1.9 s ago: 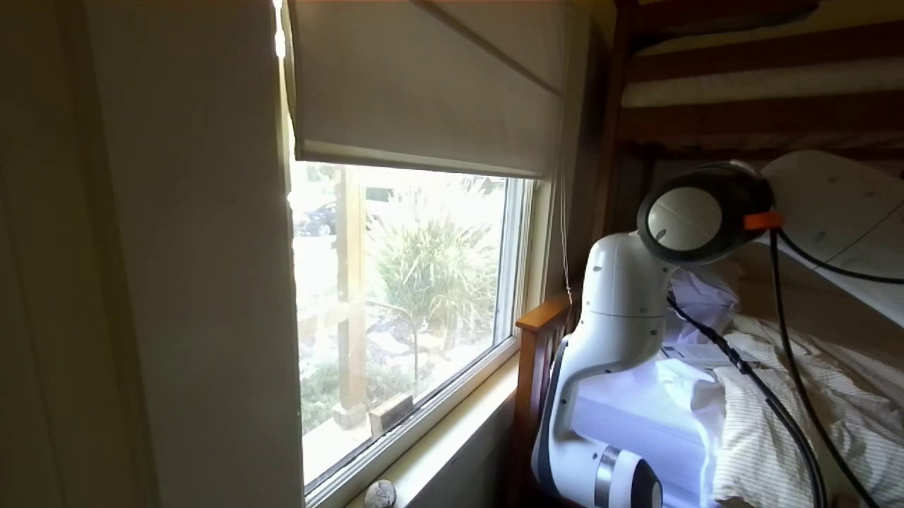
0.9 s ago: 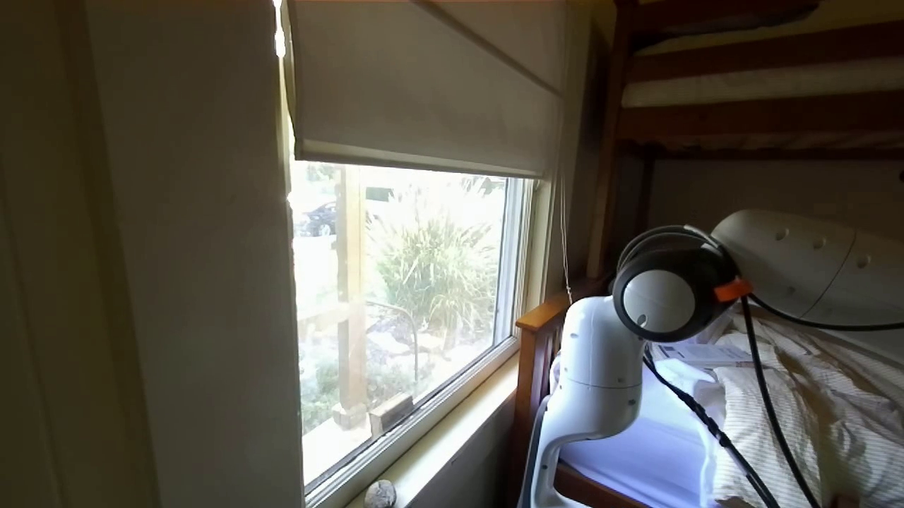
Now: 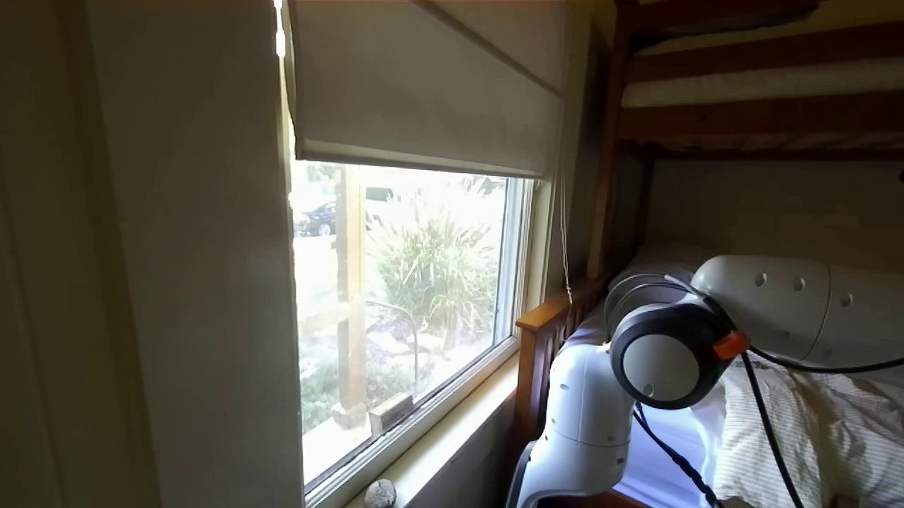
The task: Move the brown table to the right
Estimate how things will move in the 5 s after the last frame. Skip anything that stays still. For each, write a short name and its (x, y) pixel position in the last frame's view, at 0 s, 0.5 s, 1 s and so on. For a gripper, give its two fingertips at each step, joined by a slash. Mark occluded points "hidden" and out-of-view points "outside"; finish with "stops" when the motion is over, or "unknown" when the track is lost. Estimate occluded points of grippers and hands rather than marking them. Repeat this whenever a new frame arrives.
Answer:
table lamp with white shade: hidden hidden hidden hidden hidden hidden hidden hidden (209, 491) (251, 472) (291, 463)

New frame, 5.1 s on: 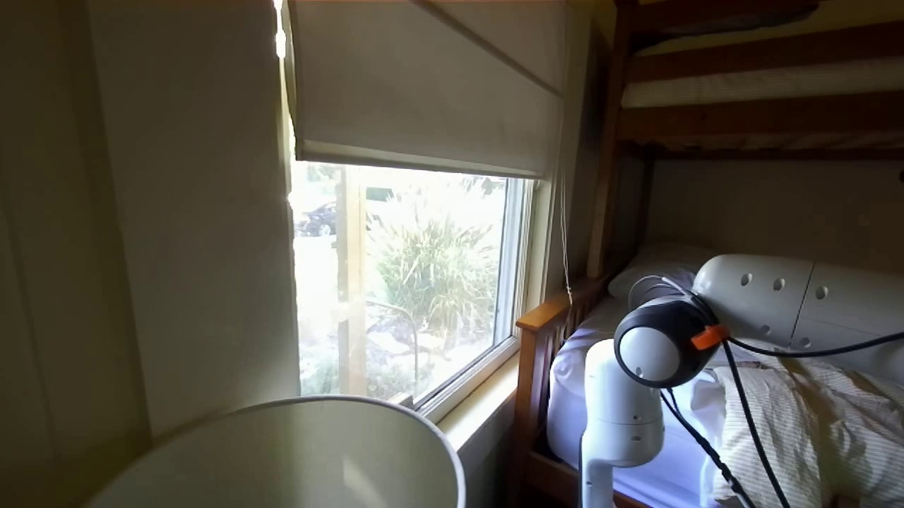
table lamp with white shade: (297, 461) (341, 453) (339, 453) (318, 458) (314, 457) (310, 456) (320, 453) (349, 447) (373, 444) (386, 441) (390, 440)

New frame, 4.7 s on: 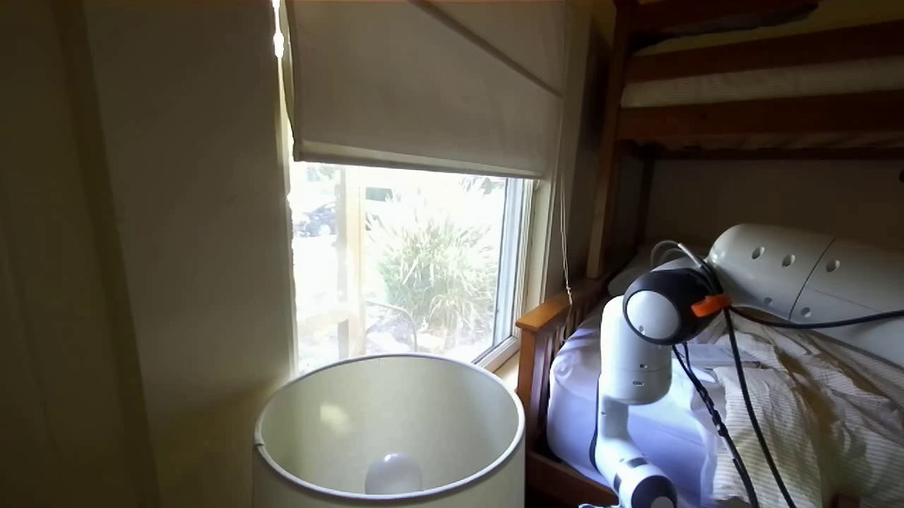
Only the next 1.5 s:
gripper: outside outside (508, 504)/outside (506, 459)/(503, 483)

